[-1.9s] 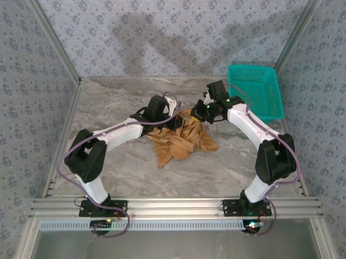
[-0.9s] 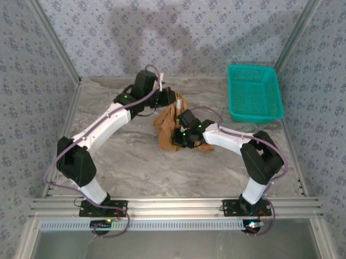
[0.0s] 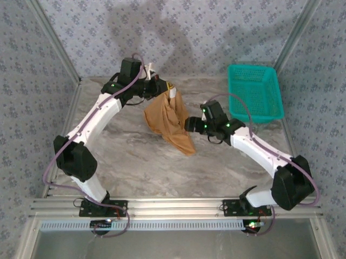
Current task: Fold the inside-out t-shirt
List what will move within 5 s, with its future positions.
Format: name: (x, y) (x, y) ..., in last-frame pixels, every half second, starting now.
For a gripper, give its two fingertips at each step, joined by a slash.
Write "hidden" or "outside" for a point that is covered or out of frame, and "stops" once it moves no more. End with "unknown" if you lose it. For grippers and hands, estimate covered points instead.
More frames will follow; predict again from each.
orange-brown t-shirt: (170, 121) (175, 122) (180, 132) (184, 141) (179, 141) (180, 138) (188, 120) (186, 125) (185, 126) (184, 124) (176, 125)
robot's left gripper: (169, 88)/(169, 88) (171, 92)/(171, 92) (154, 91)/(154, 91) (170, 104)/(170, 104) (175, 102)/(175, 102) (172, 100)/(172, 100) (172, 95)/(172, 95) (175, 104)/(175, 104) (174, 101)/(174, 101) (170, 101)/(170, 101) (160, 96)/(160, 96)
robot's right gripper: (187, 125)/(200, 127) (179, 105)/(180, 105) (191, 107)/(192, 107) (194, 134)/(204, 135) (178, 123)/(191, 122) (190, 107)/(190, 107) (210, 106)/(211, 106) (209, 102)/(216, 104) (183, 131)/(189, 131) (184, 127)/(185, 127) (184, 99)/(184, 99)

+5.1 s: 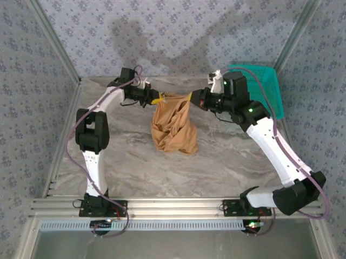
orange-brown t-shirt: (174, 126) (179, 129) (179, 130) (181, 128) (164, 107) (166, 119) (186, 135) (195, 143) (195, 143) (195, 143) (188, 135)
robot's left gripper: (162, 99)/(162, 99) (146, 113)/(153, 108) (154, 137)/(162, 134) (158, 129)/(158, 129) (125, 73)/(125, 73) (131, 95)/(140, 93) (132, 137)/(141, 135) (144, 158)/(154, 156) (150, 152)/(155, 150) (145, 156)/(152, 153) (148, 149)/(148, 149)
robot's right gripper: (188, 98)/(189, 98) (201, 107)/(208, 111) (180, 122)/(190, 123) (183, 114)/(183, 114) (198, 75)/(199, 75) (222, 100)/(222, 100) (216, 108)/(216, 108) (220, 107)/(220, 108) stops

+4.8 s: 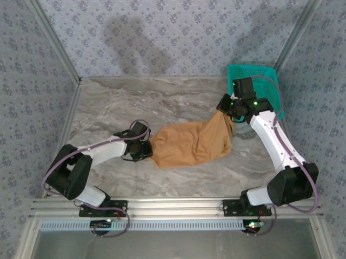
orange-brown t-shirt: (195, 143) (179, 125) (170, 128) (161, 132) (164, 137) (164, 138) (163, 138) (165, 132) (172, 140) stops
robot's left gripper: (149, 155)/(150, 155) (113, 105)/(113, 105) (84, 68)/(84, 68) (109, 73)/(109, 73) (117, 117)/(126, 113) (132, 171)/(141, 168) (134, 173)/(134, 172) (116, 135)/(116, 135) (121, 132)/(121, 132) (166, 129)/(174, 131) (182, 126)/(190, 130)
robot's right gripper: (221, 107)/(222, 107) (234, 95)/(235, 96) (233, 84)/(233, 85) (225, 92)/(226, 92) (210, 113)/(219, 117) (211, 141)/(220, 144) (206, 136)/(209, 137) (213, 141)/(214, 141) (210, 136)/(211, 136) (209, 143)/(218, 146) (209, 145)/(209, 145)

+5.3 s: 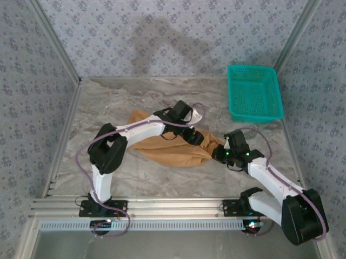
robot's left gripper: (195, 136)/(202, 141) (203, 139)/(208, 143) (203, 125)/(203, 125) (202, 123)/(202, 123) (202, 123)/(202, 123) (195, 123)/(197, 122) (199, 135)/(206, 134) (202, 132)/(209, 128) (205, 130)/(205, 130) (203, 126)/(203, 126) (200, 127)/(200, 127)
robot's right gripper: (213, 154)/(213, 155) (213, 154)/(213, 154) (217, 160)/(217, 160) (215, 151)/(220, 153) (209, 135)/(211, 136) (220, 129)/(220, 129) (216, 132)/(216, 132) (214, 134)/(214, 134) (222, 141)/(222, 141) (218, 138)/(219, 139) (212, 139)/(215, 140)

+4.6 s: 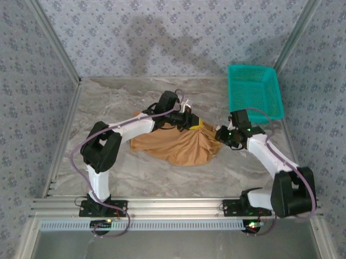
robot's left gripper: (202, 125)/(202, 125) (200, 127)/(200, 127) (200, 128)/(200, 128) (197, 122)/(197, 122) (194, 123)/(194, 123) (197, 127)/(197, 127) (197, 129)/(197, 129) (197, 127)/(197, 127) (197, 127)/(197, 127) (192, 127)/(197, 124) (201, 137)/(206, 134)
robot's right gripper: (217, 137)/(221, 139) (209, 140)/(212, 142) (205, 135)/(211, 139) (205, 129)/(206, 129) (207, 133)/(207, 133) (212, 148)/(218, 151) (204, 141)/(211, 143) (206, 134)/(210, 135) (205, 138)/(205, 138) (211, 129)/(211, 129) (210, 129)/(210, 129)

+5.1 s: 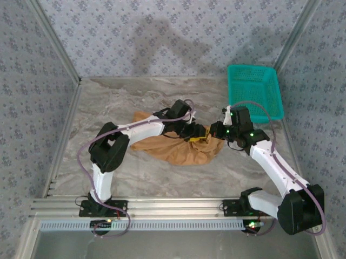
robot's left gripper: (199, 139)/(205, 136) (197, 137)/(202, 135) (201, 124)/(201, 124) (203, 126)/(203, 126) (196, 138)/(203, 135) (201, 139)/(203, 139) (202, 129)/(202, 129) (195, 133)/(202, 135) (200, 139)/(205, 148) (202, 142)/(205, 151) (207, 140)/(207, 140)
robot's right gripper: (210, 129)/(210, 129) (209, 130)/(209, 130) (214, 139)/(214, 139) (214, 141)/(215, 141) (214, 139)/(214, 139) (212, 139)/(213, 139) (215, 143)/(215, 143) (215, 151)/(215, 151) (216, 156)/(216, 156) (216, 154)/(216, 155) (215, 153)/(216, 153)

